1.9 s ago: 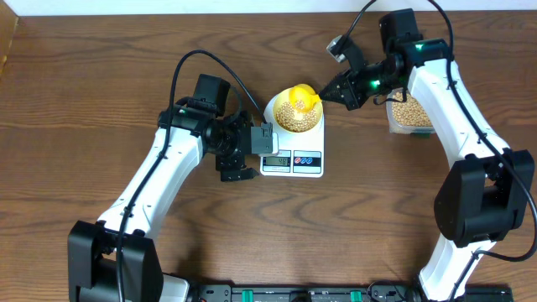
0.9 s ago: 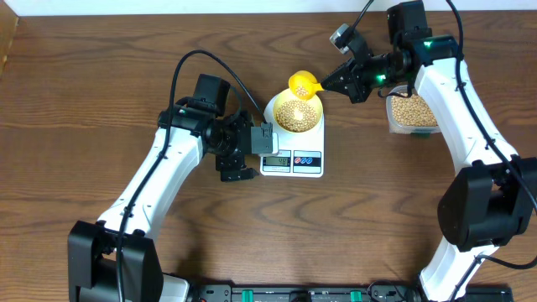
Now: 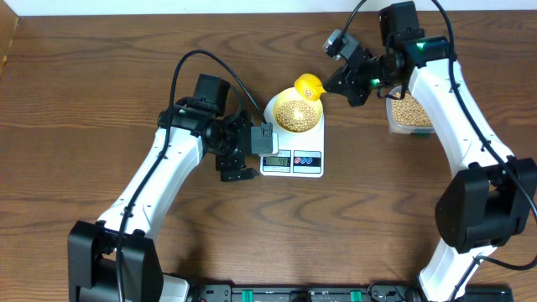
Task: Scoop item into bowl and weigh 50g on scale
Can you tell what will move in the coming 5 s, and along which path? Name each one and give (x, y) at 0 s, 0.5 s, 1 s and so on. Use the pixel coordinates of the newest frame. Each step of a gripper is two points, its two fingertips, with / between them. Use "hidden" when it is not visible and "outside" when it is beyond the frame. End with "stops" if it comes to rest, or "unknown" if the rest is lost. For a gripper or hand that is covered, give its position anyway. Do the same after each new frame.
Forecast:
yellow measuring scoop: (321, 88) (318, 89) (318, 89) (318, 89) (318, 88) (316, 84) (315, 82) (314, 83) (314, 81) (328, 76) (382, 70)
robot's right gripper: (325, 88)/(325, 88) (321, 88)/(321, 88) (321, 88)/(321, 88) (321, 88)/(321, 88) (321, 88)/(321, 88) (320, 85)/(320, 85) (317, 89)/(317, 89) (318, 82)/(318, 82) (318, 82)/(318, 82) (329, 72)/(329, 72) (391, 69)/(391, 69)

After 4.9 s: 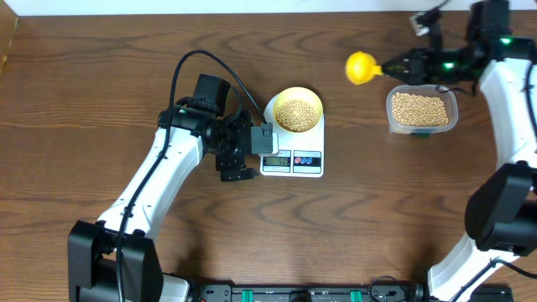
yellow measuring scoop: (375, 70) (407, 77) (436, 96) (449, 99) stops
robot's right gripper: (383, 69)/(383, 69) (428, 86)/(428, 86) (440, 94)/(440, 94) (430, 75)/(459, 86) (447, 38)/(481, 47) (422, 56)/(454, 66) (412, 66)/(445, 76) (413, 67)/(446, 77) (413, 67)/(446, 77) (413, 67)/(446, 77) (419, 51)/(459, 53)

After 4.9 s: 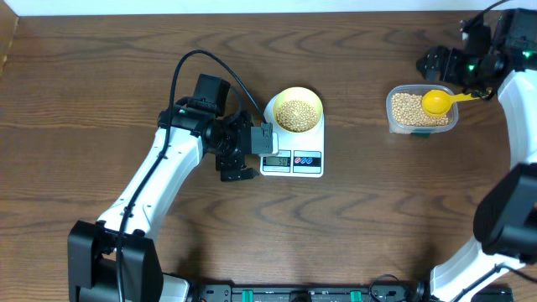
robot's right gripper: (418, 62)/(454, 70) (385, 43)/(437, 17) (395, 100)/(456, 74) (404, 153)/(465, 137) (398, 165)/(455, 152) (385, 173)/(433, 161) stops

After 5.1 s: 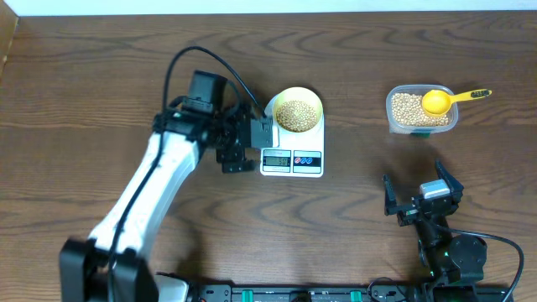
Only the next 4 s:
robot's left gripper: (258, 116)/(258, 157) (155, 51)/(207, 80) (120, 118)/(176, 124) (108, 157)/(163, 156) (112, 166)/(162, 161) (142, 173)/(183, 167) stops

